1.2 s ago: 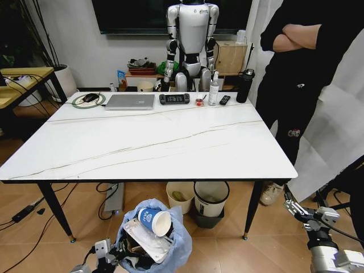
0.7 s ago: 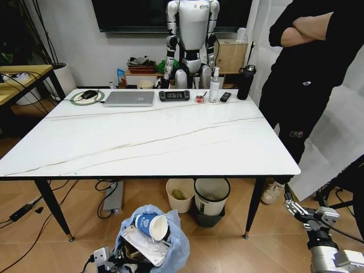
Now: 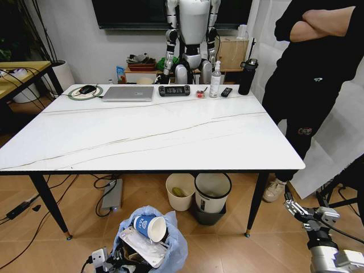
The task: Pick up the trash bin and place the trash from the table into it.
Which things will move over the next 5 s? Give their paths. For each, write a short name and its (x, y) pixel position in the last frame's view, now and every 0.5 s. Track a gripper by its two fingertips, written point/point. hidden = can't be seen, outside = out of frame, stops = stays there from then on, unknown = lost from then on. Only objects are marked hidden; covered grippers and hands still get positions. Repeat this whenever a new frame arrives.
trash bin with blue liner: (149, 243) (148, 244) (147, 244) (145, 244) (140, 242) (137, 241) (136, 241) (135, 241) (134, 242) (132, 244) (131, 245)
robot's left gripper: (120, 243)/(120, 243) (120, 245)/(120, 244) (118, 245)/(118, 245) (118, 246)/(118, 245) (113, 243)/(113, 243) (113, 239)/(113, 239) (111, 241)/(111, 241) (111, 242)/(111, 241) (110, 242)/(110, 242) (104, 244)/(114, 239) (87, 241)/(109, 234)

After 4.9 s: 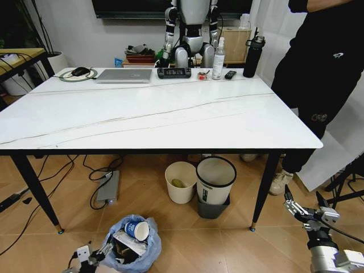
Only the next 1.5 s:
robot's left gripper: (91, 243)/(110, 236) (85, 220)/(112, 218) stops

